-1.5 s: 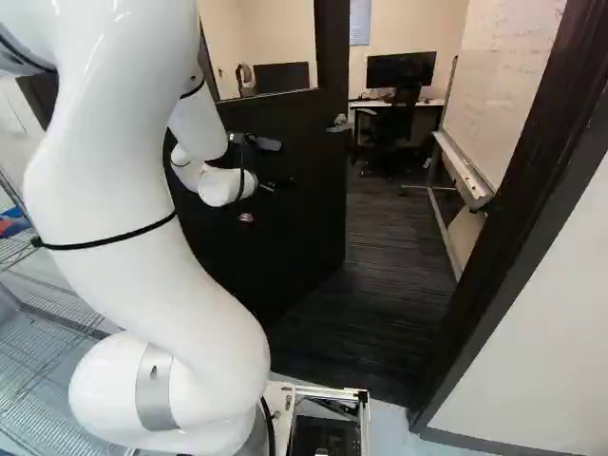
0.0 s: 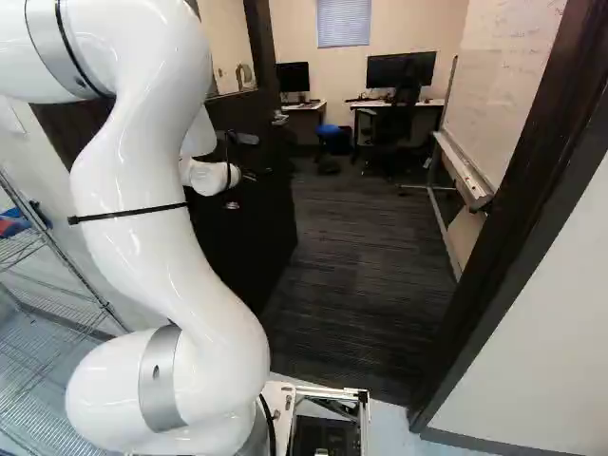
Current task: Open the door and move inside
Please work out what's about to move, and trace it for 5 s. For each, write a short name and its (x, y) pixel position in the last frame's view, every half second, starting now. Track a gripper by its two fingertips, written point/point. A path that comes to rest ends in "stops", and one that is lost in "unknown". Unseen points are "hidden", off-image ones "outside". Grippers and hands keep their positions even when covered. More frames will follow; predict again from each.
dark wooden door with glass window: (219, 152) (213, 151) (207, 150) stops
black two-finger robot gripper: (239, 165)/(272, 170) (246, 165)/(278, 170) (252, 165)/(285, 170) (259, 167)/(294, 172) (267, 169)/(303, 175) (275, 171)/(313, 178) (283, 173)/(321, 178) (288, 174)/(327, 179) (292, 176)/(334, 181) stops

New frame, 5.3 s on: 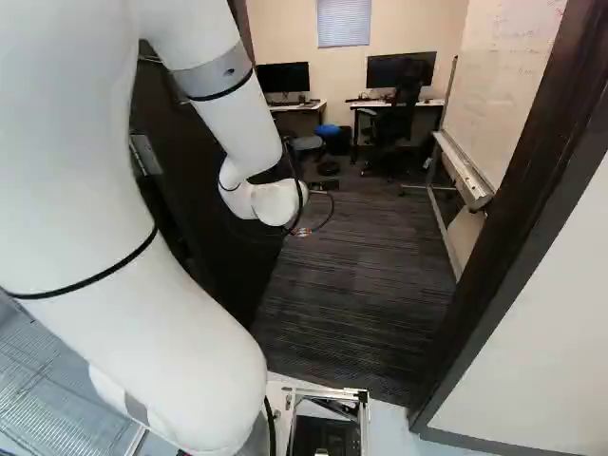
dark wooden door with glass window: (206, 150) (206, 150) (206, 150) (206, 150) (206, 150) (206, 150) (192, 152) (166, 158) (144, 168) (127, 181) (109, 195)
black two-finger robot gripper: (295, 178)/(338, 183) (283, 185)/(329, 192) (271, 192)/(319, 202) (262, 198)/(313, 209) (258, 201)/(311, 213) (255, 205)/(309, 218) stops

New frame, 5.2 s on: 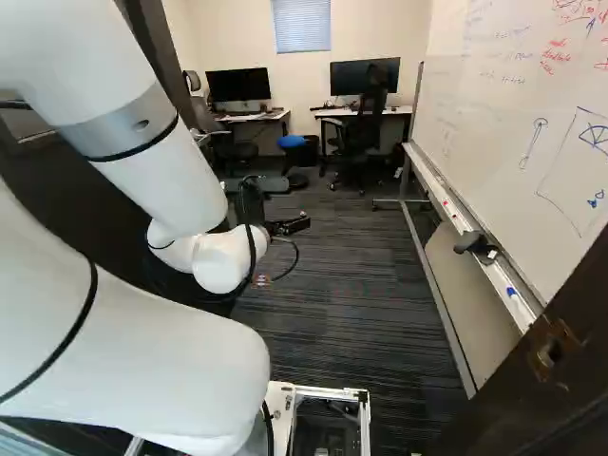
dark wooden door with glass window: (103, 201) (87, 219) (75, 234) (60, 250) (46, 268) (32, 286) (19, 304) (8, 328) (3, 370) hidden hidden

